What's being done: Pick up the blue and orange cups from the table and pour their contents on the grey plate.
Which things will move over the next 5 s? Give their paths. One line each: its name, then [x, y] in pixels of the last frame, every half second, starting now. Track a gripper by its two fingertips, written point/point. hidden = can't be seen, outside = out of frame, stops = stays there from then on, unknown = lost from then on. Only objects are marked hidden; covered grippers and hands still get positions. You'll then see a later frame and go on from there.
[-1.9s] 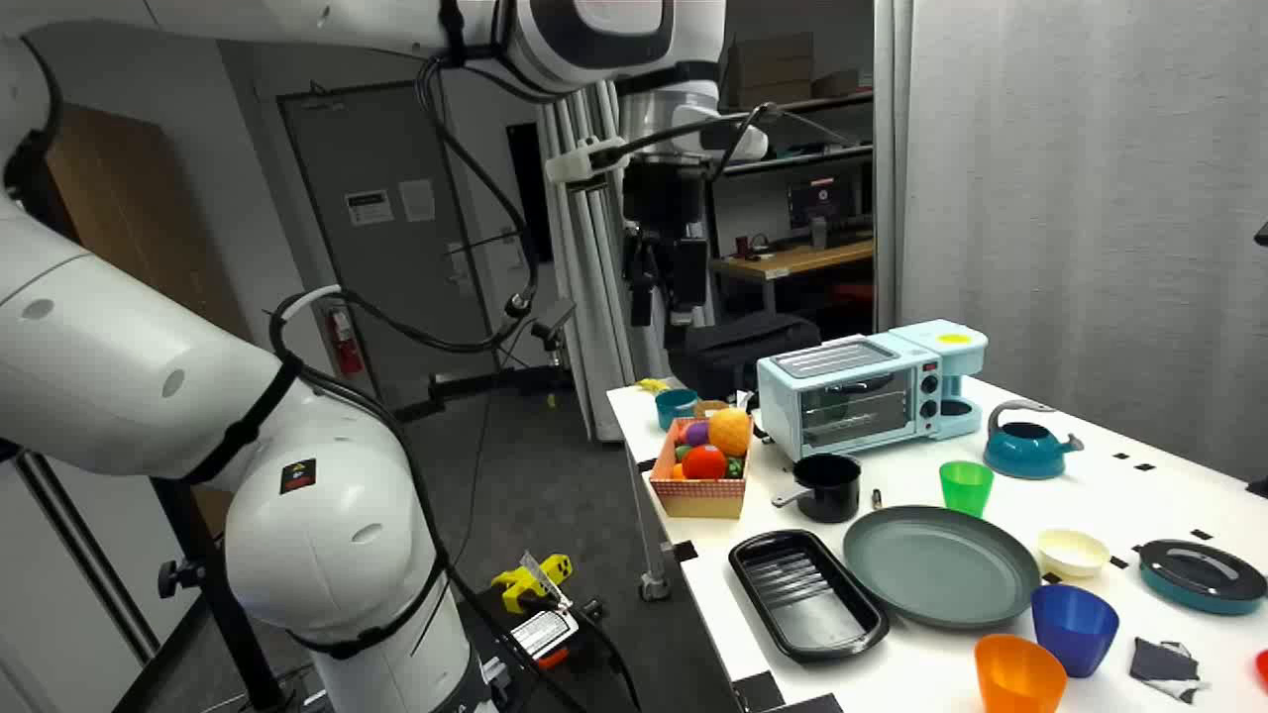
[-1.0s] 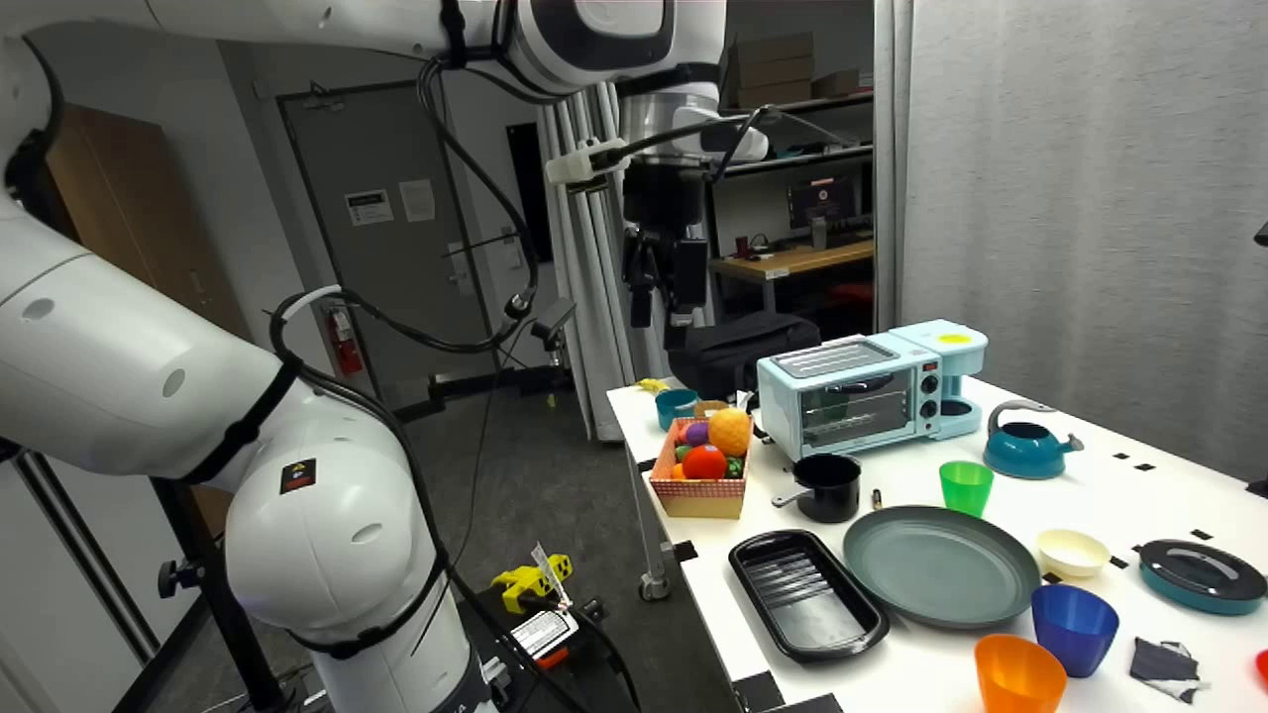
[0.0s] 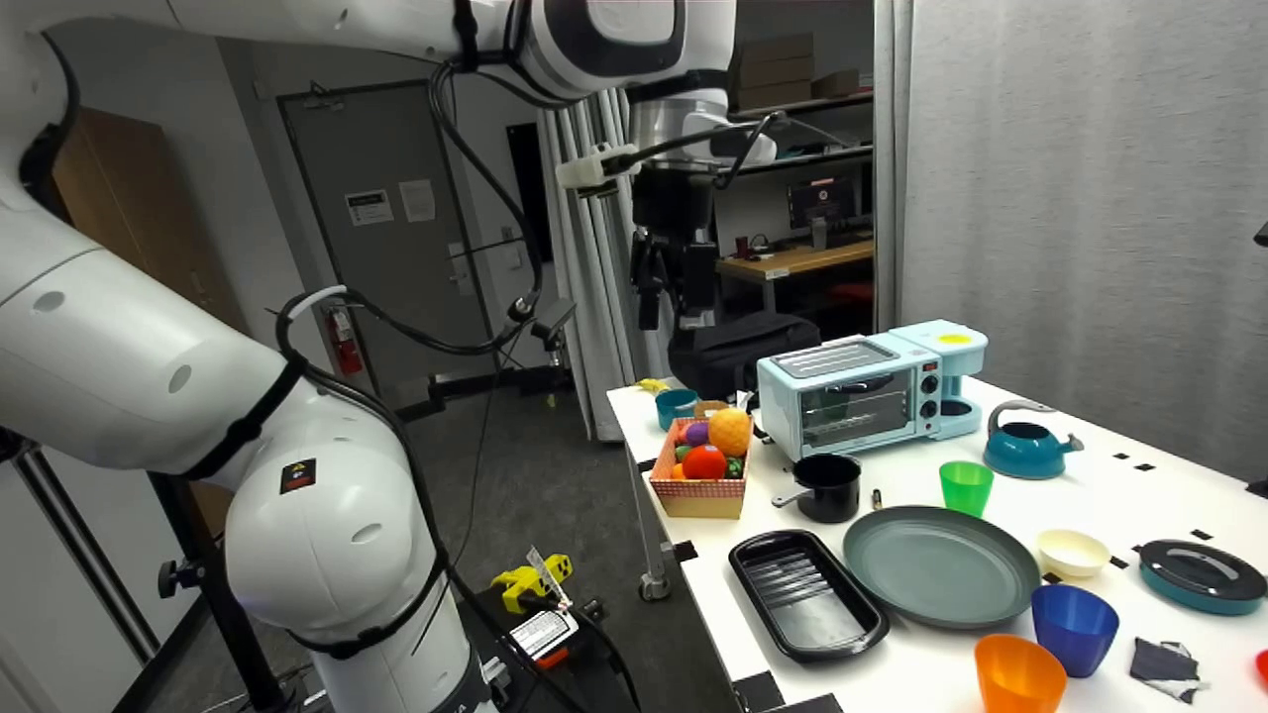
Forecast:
gripper: [685, 351]/[652, 330] [781, 349]/[741, 329] [895, 355]/[846, 334] [922, 355]/[870, 334] [937, 376]/[885, 352] [998, 437]/[946, 406] [1054, 479]/[999, 445] [1084, 522]/[1027, 483] [1094, 553]/[1038, 512] [1112, 590]/[1054, 546] [1116, 623]/[1061, 577]

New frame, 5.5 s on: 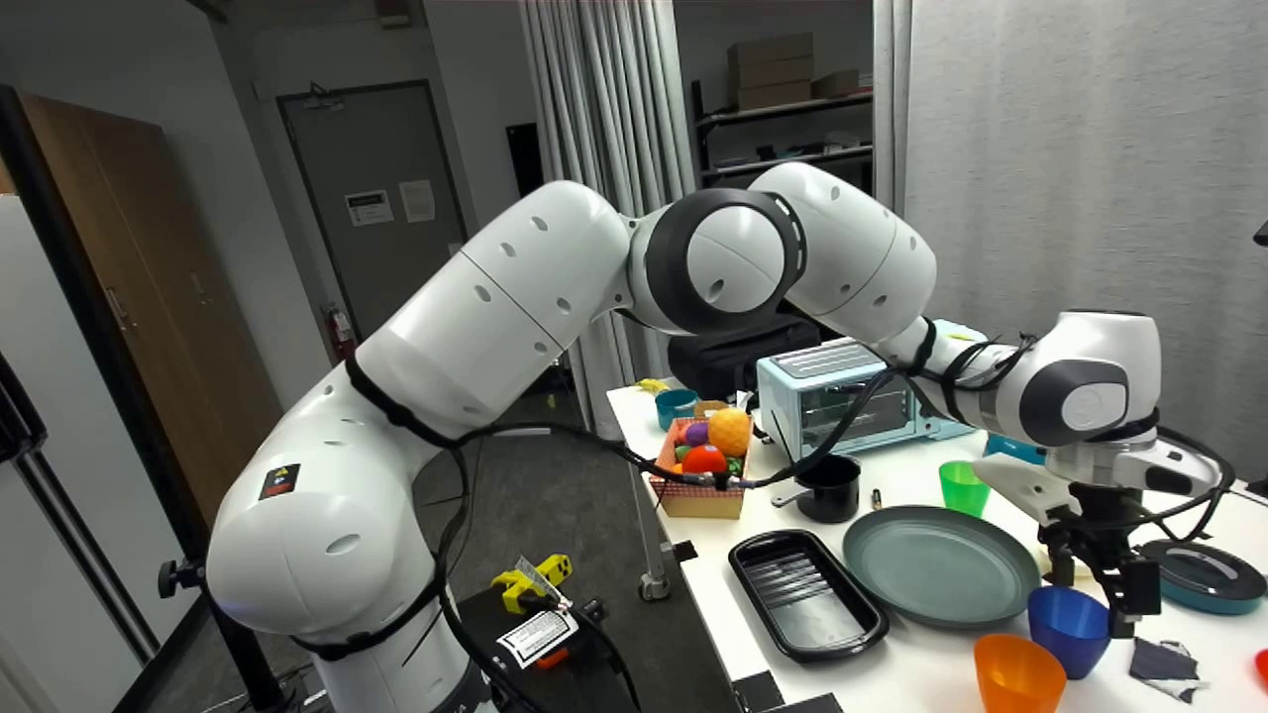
blue cup: [1068, 630] [1066, 630] [1063, 630] [1058, 629] [1054, 624] [1044, 581] [989, 502] [956, 460] [967, 430] [963, 397] [956, 360]
gripper: [1120, 636]/[1066, 589] [1123, 634]/[1069, 587] [1121, 636]/[1066, 589] [1104, 647]/[1053, 601] [1097, 646]/[1056, 609] [1093, 606]/[1053, 571] [1033, 502]/[994, 478] [980, 459]/[939, 444] [1003, 424]/[957, 411] [995, 394]/[947, 381] [969, 346]/[921, 334]

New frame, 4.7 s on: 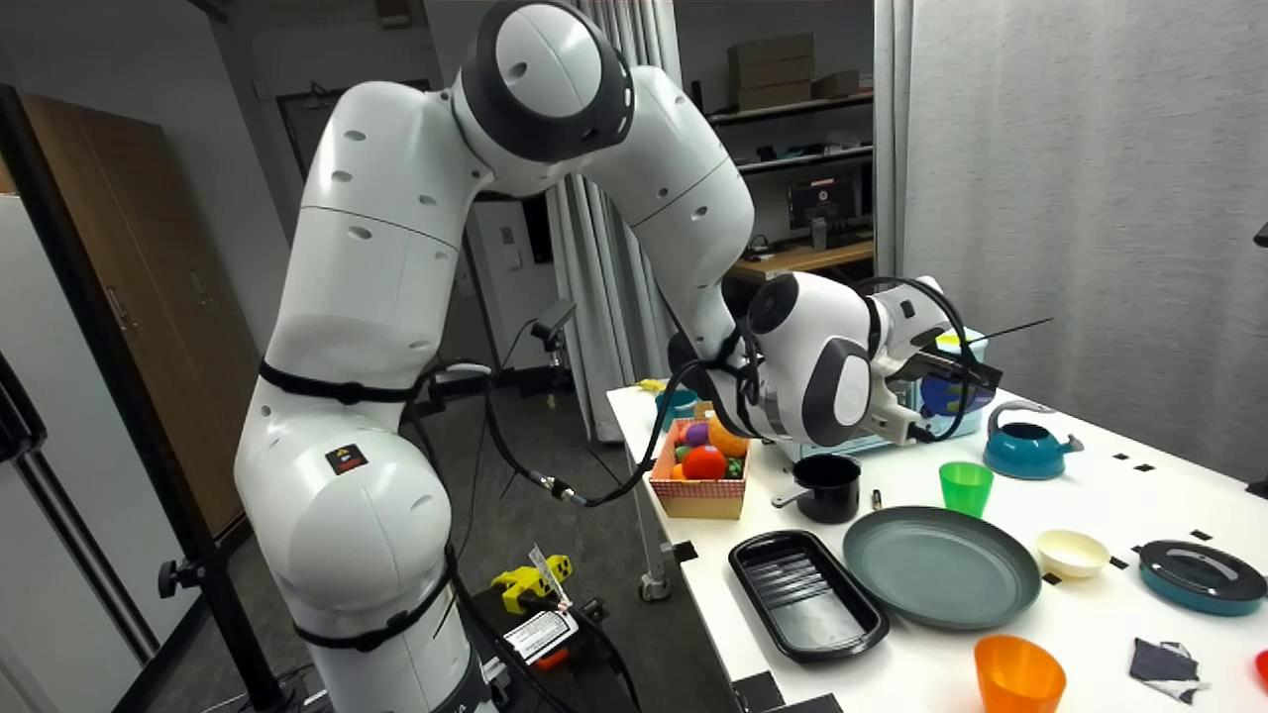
blue cup: [957, 386] [955, 346] [953, 306] [963, 257] [974, 206] [982, 174] [1014, 189] [1080, 238] [1121, 341] [1102, 454] [1078, 519]
yellow toy fry: hidden hidden hidden hidden [963, 222] [952, 384] [947, 536] stops
yellow toy fry: hidden hidden hidden hidden [959, 226] [939, 426] [921, 598] stops
gripper: [987, 381]/[939, 367] [968, 333]/[920, 321] [976, 295]/[924, 285] [995, 218]/[940, 216] [1002, 187]/[946, 188] [1006, 149]/[948, 153] [1033, 164]/[974, 163] [1122, 227]/[1065, 210] [1187, 334]/[1133, 308] [1152, 468]/[1108, 438] [1104, 535]/[1068, 505]

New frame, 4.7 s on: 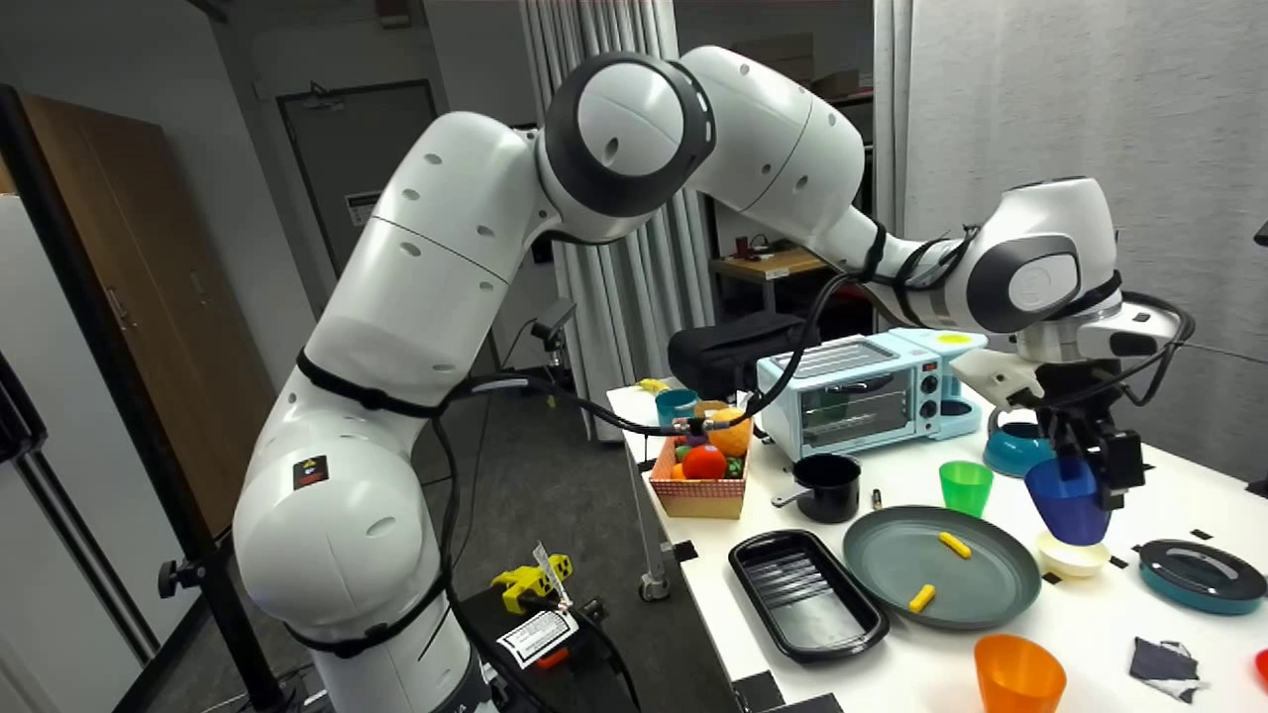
blue cup: [1070, 499] [1085, 536] [1094, 570] [1104, 603] [1099, 610] stops
orange cup: [1018, 677] [1018, 677] [1018, 677] [1018, 677] [1018, 677] [1018, 677] [1018, 677] [1018, 677] [1020, 681] [1024, 687] [1044, 697]
gripper: [1116, 508]/[1077, 479] [1128, 550]/[1090, 518] [1147, 584]/[1108, 549] [1151, 589]/[1102, 545] [1155, 582]/[1104, 538] [1146, 561]/[1090, 518] [1105, 607]/[1044, 561] [1064, 650]/[1007, 599] [1067, 667]/[1010, 614] [1070, 711]/[1012, 651] outside/[1055, 660]

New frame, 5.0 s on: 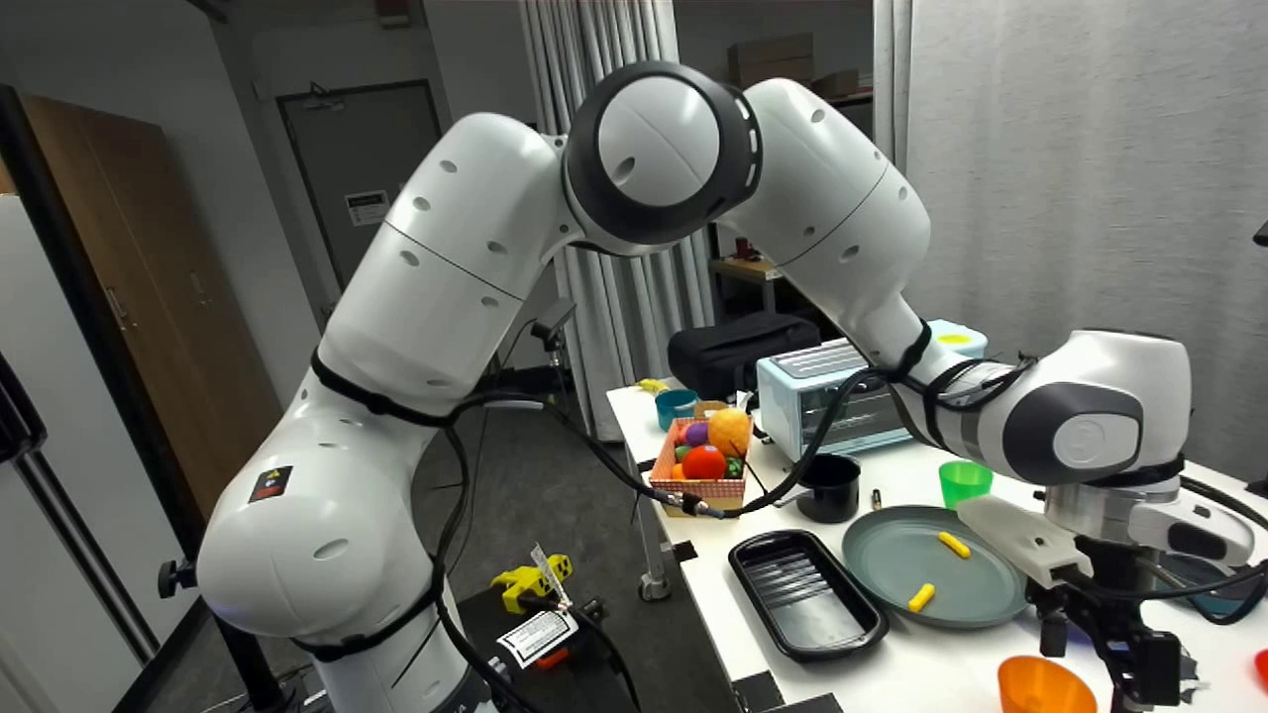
orange cup: [1044, 697] [1044, 697] [1037, 694] [1023, 690] [1004, 684] [986, 678] [996, 679] [996, 678] [990, 677] [988, 667] [981, 572]
gripper: outside/[1055, 660] [1120, 711]/[1053, 648] outside/[1025, 659] outside/[1004, 654] [1043, 711]/[986, 652] outside/[994, 658] outside/[994, 659] outside/[987, 653] [1033, 708]/[981, 651] [1032, 696]/[988, 649] [1017, 578]/[973, 545]

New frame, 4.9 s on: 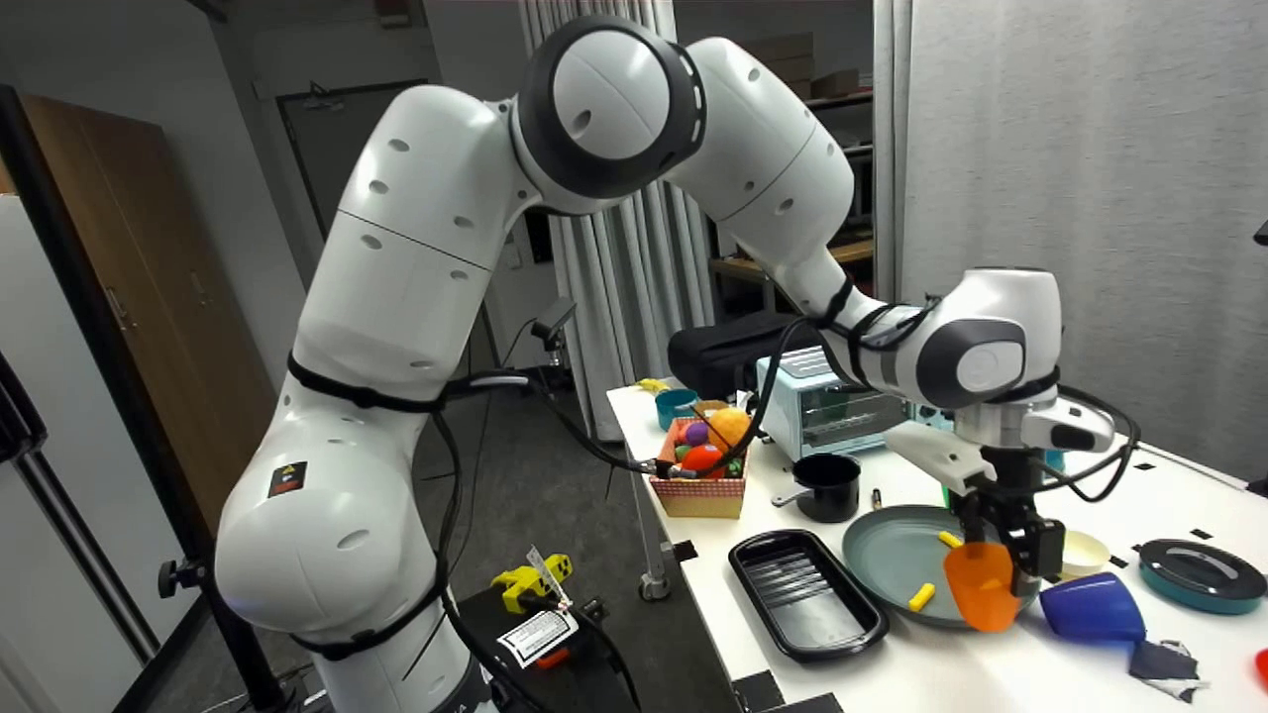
orange cup: [983, 586] [968, 477] [980, 418] [994, 362] [969, 332] [963, 297] [983, 268] [1023, 279] [1081, 335] [1097, 464] [1046, 586]
yellow toy fry: hidden hidden hidden hidden hidden hidden [934, 389] [884, 517] [866, 560] stops
yellow toy fry: hidden hidden hidden hidden hidden hidden [953, 435] [966, 527] [971, 558] stops
gripper: [1021, 597]/[978, 562] [1000, 477]/[958, 455] [1010, 405]/[963, 393] [1020, 351]/[969, 342] [987, 329]/[938, 318] [981, 298]/[931, 288] [1004, 246]/[950, 239] [1035, 263]/[982, 251] [1113, 328]/[1061, 305] [1152, 467]/[1099, 435] [1088, 601]/[1043, 564]

